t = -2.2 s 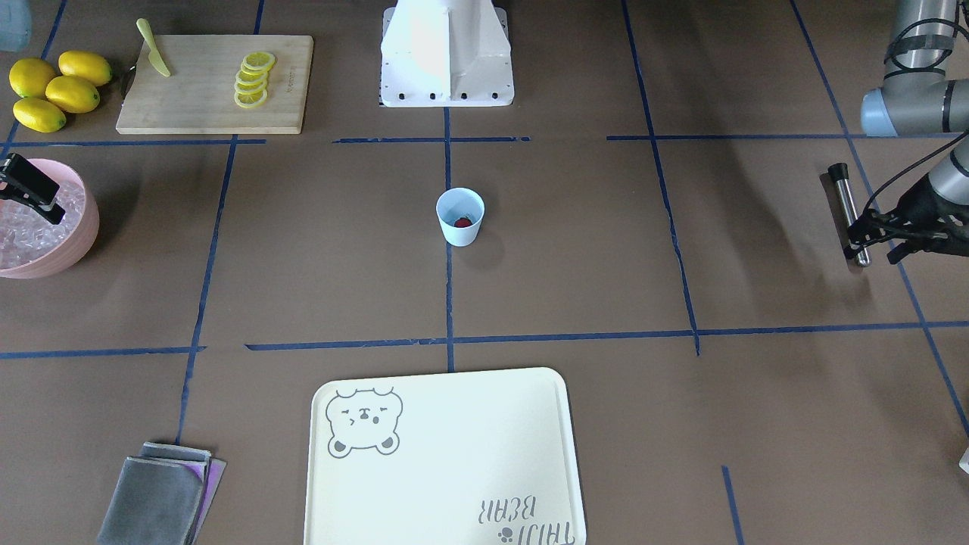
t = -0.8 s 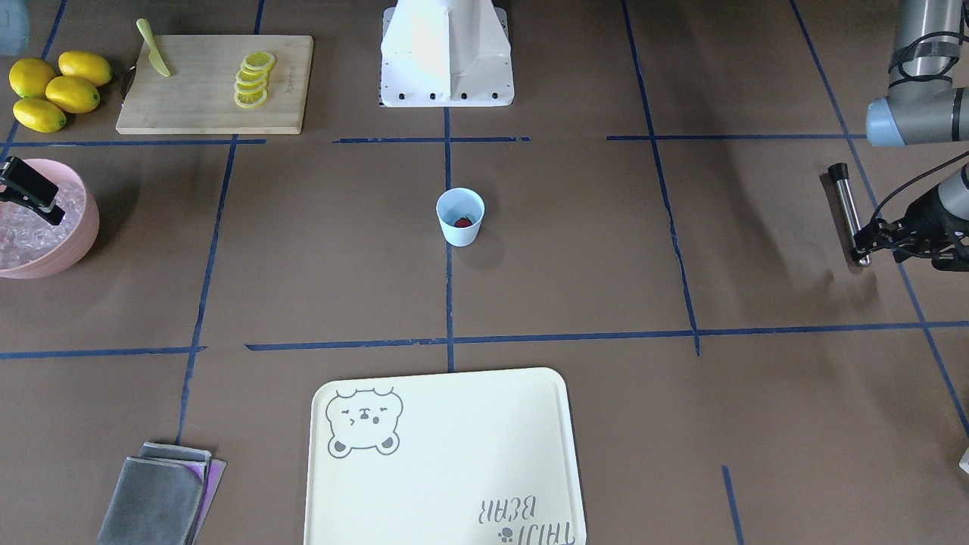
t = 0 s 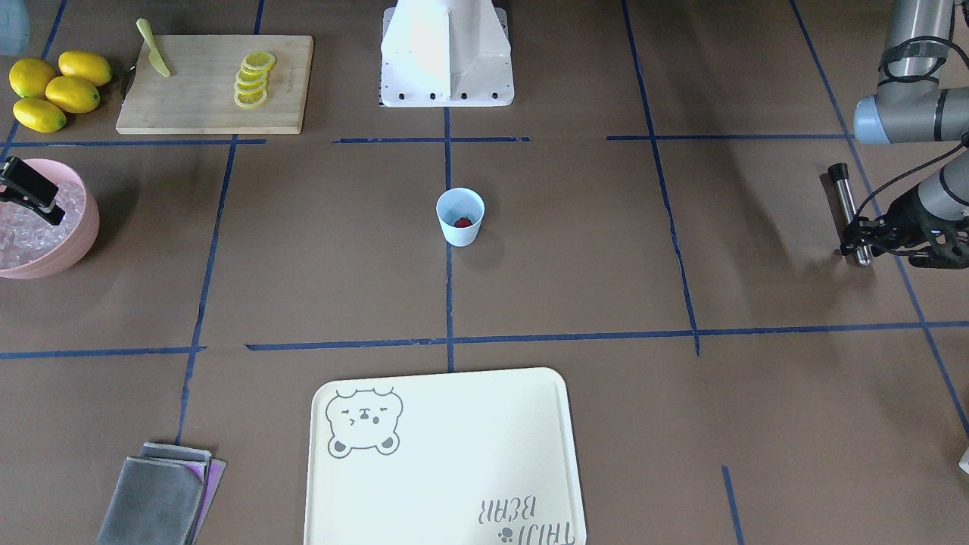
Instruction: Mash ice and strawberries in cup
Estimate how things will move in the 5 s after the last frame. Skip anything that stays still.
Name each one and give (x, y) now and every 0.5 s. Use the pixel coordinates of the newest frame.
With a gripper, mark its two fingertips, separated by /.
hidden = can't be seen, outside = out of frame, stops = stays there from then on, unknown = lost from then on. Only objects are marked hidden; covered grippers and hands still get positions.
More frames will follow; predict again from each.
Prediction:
steel muddler with black tip: (849, 213) (760, 209) (671, 204) (583, 199) (474, 161) (448, 163) (448, 182) (449, 189) (448, 193) (440, 181) (432, 170)
robot's left gripper: (873, 253)/(842, 251) (855, 256)/(841, 255) (772, 253)/(756, 246) (596, 215)/(581, 202) (473, 172)/(459, 156) (433, 156)/(418, 142) (435, 173)/(420, 160) (432, 175)/(419, 161) (438, 188)/(425, 176) (437, 188)/(424, 175) (416, 161)/(402, 147)

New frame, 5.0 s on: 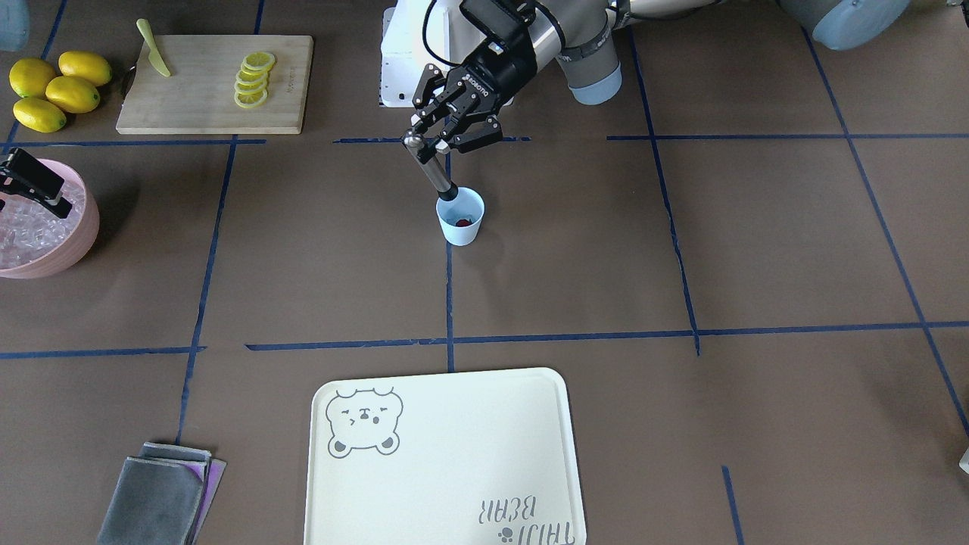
steel muddler with black tip: (431, 170) (486, 188) (558, 199) (666, 198) (774, 196) (843, 202) (875, 213) (881, 223) (879, 228) (876, 234) (874, 239)
robot's left gripper: (416, 160)/(402, 147) (442, 167)/(426, 156) (548, 232)/(529, 225) (708, 264)/(688, 259) (813, 239)/(794, 238) (861, 245)/(843, 246) (891, 257)/(873, 258) (898, 264)/(881, 266) (899, 274)/(882, 275) stops

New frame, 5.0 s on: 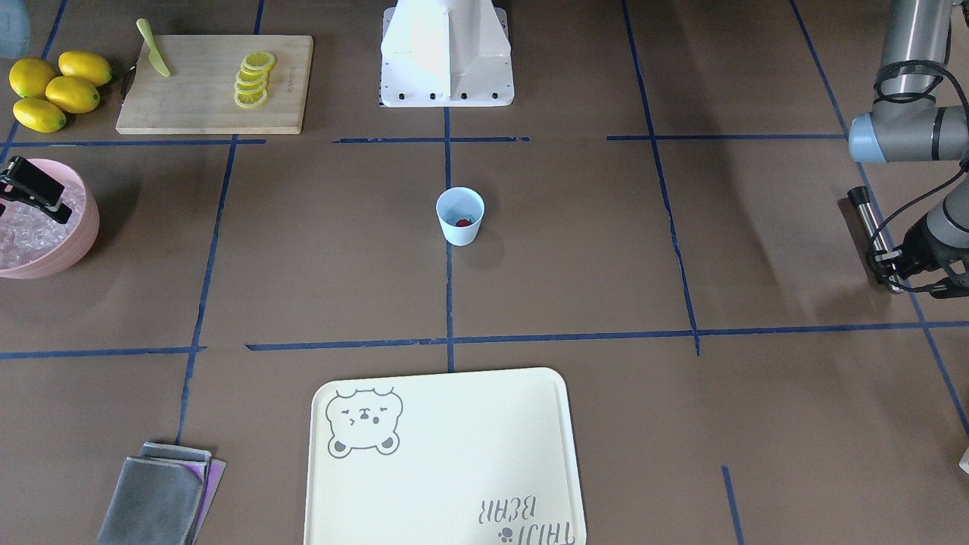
robot's left gripper: (896, 278)/(880, 280) (894, 279)/(878, 281) (904, 278)/(869, 281) (893, 273)/(853, 273) (942, 248)/(904, 243) outside outside outside outside outside outside
robot's right gripper: (66, 217)/(4, 215) (66, 217)/(4, 215) (66, 217)/(4, 215) (64, 215)/(2, 213) outside outside outside outside outside outside outside

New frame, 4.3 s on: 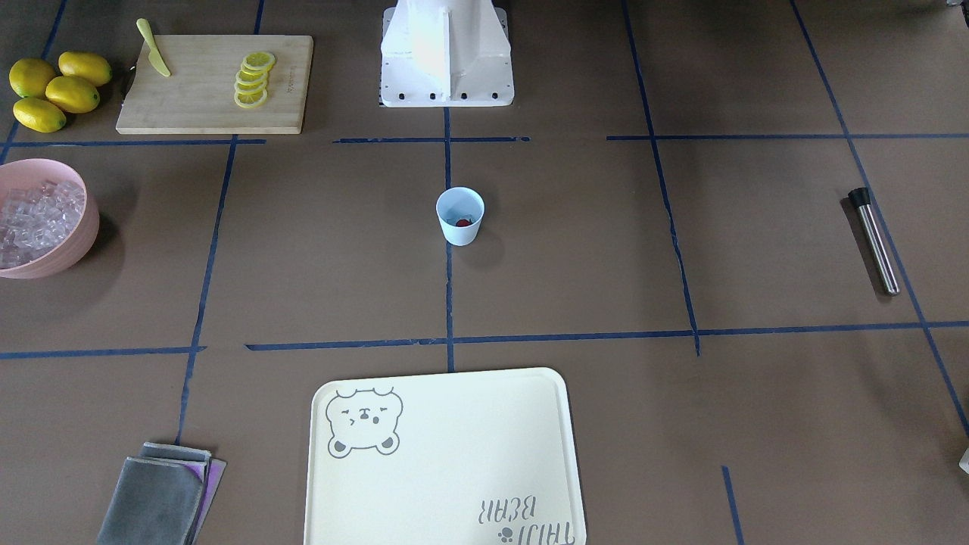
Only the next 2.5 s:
robot's left gripper: outside outside outside outside/(964, 160) outside/(925, 162) (967, 145)/(916, 143)

